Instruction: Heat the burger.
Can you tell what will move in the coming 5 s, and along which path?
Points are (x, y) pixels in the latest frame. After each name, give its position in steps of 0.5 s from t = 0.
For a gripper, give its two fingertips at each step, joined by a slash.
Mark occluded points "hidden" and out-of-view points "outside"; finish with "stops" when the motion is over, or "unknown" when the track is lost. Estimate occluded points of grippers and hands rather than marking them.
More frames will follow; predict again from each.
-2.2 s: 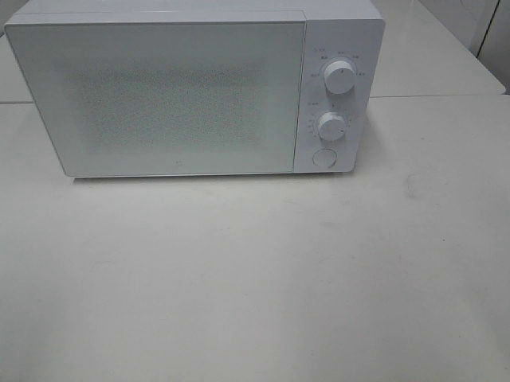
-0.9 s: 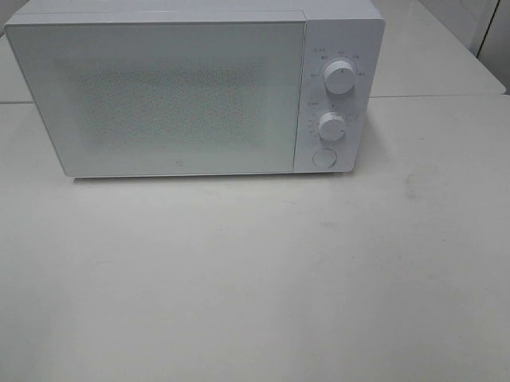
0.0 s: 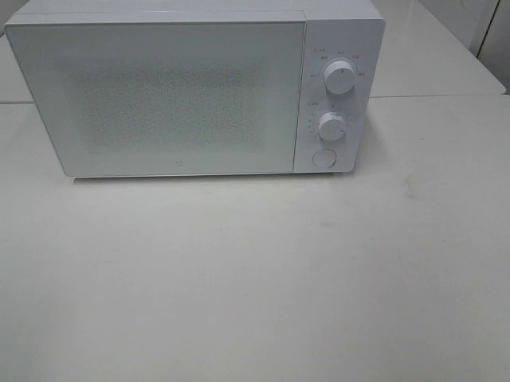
black robot gripper: outside outside outside (457, 57)/(464, 54) (422, 95)/(428, 93) (386, 133)/(391, 133) (356, 164)/(361, 165) (352, 166)/(356, 168) (348, 169)/(350, 172) (345, 173)/(345, 178) (343, 176)/(343, 181)

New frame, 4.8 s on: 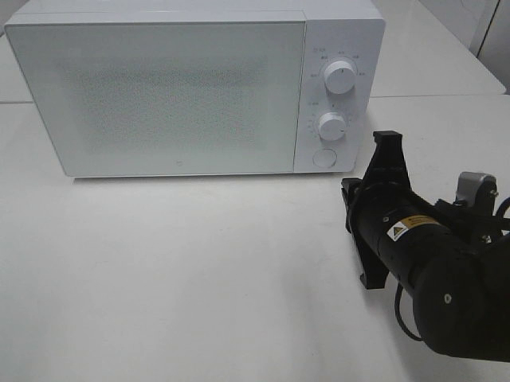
white microwave door: (165, 97) (165, 97) (165, 97) (165, 97) (165, 97) (165, 97) (165, 97) (165, 99) (153, 120) (124, 157) (108, 171)
black robot gripper: (347, 180)/(347, 185) (339, 171)/(339, 176) (331, 163)/(331, 168) (326, 158)/(326, 163) (323, 155)/(323, 160) (322, 153)/(322, 158) (319, 153)/(319, 158) stops

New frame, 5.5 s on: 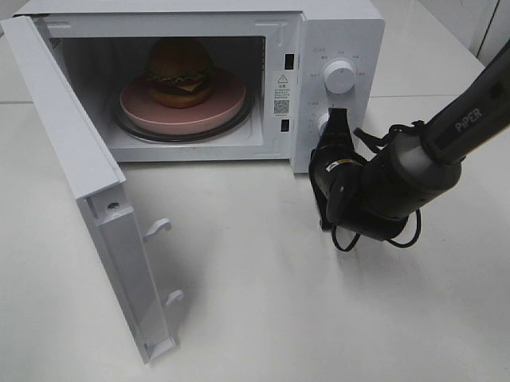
black robot gripper: (317, 151)/(317, 156) (320, 155)/(321, 160) (319, 164)/(320, 169) (306, 188)/(308, 192) (310, 232)/(314, 236) (351, 245)/(354, 244) (369, 229)/(366, 221) (377, 221)/(388, 205) (365, 217)/(386, 197) (316, 187)/(334, 170) (269, 162)/(286, 150)

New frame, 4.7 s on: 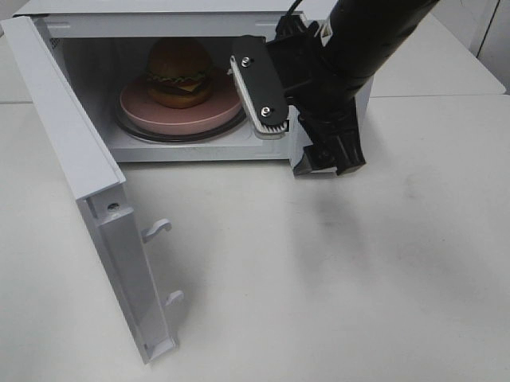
pink plate: (182, 101) (182, 101) (182, 101) (182, 101) (182, 101) (183, 102) (188, 101) (192, 102) (188, 103) (186, 107) (188, 114)
burger: (179, 72) (179, 72) (179, 72) (179, 72) (179, 72) (181, 72) (189, 72) (194, 72) (190, 72) (189, 74) (189, 80)
black robot gripper: (295, 173)/(312, 157) (256, 157)/(273, 146) (229, 158)/(245, 146) (215, 150)/(229, 147) (201, 141)/(212, 149) (199, 130)/(205, 143) (198, 126)/(202, 137) (198, 127)/(202, 136) (201, 127)/(205, 137) (204, 135)/(208, 145) (210, 147)/(215, 157)

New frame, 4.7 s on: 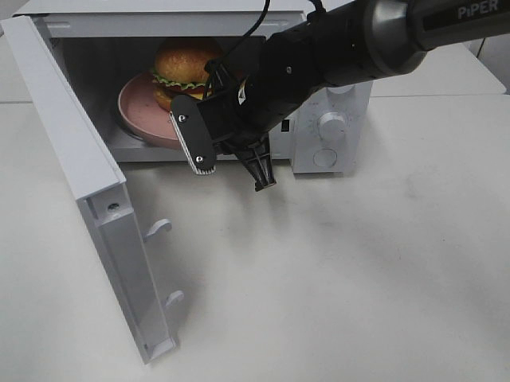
pink plate: (186, 108) (190, 118) (213, 128) (256, 144) (311, 171) (373, 185) (439, 186) hidden hidden hidden hidden
burger: (188, 76) (190, 83) (214, 87) (257, 98) (309, 120) (370, 130) (440, 131) hidden hidden hidden hidden
black robot gripper: (206, 138)/(210, 148) (214, 152)/(218, 162) (242, 166)/(247, 177) (292, 189)/(298, 202) (354, 225)/(362, 241) (415, 246)/(424, 265) (478, 251)/(485, 270) outside outside outside outside

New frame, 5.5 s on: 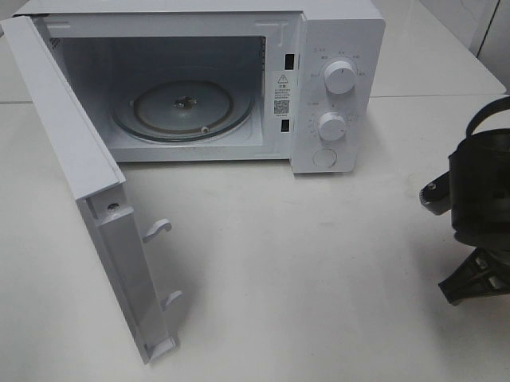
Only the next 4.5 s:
black robot gripper: (508, 275)/(508, 288) (507, 283)/(503, 296) (504, 291)/(496, 304) (505, 291)/(494, 309) (503, 292)/(500, 316) (501, 293)/(507, 322) outside outside outside outside

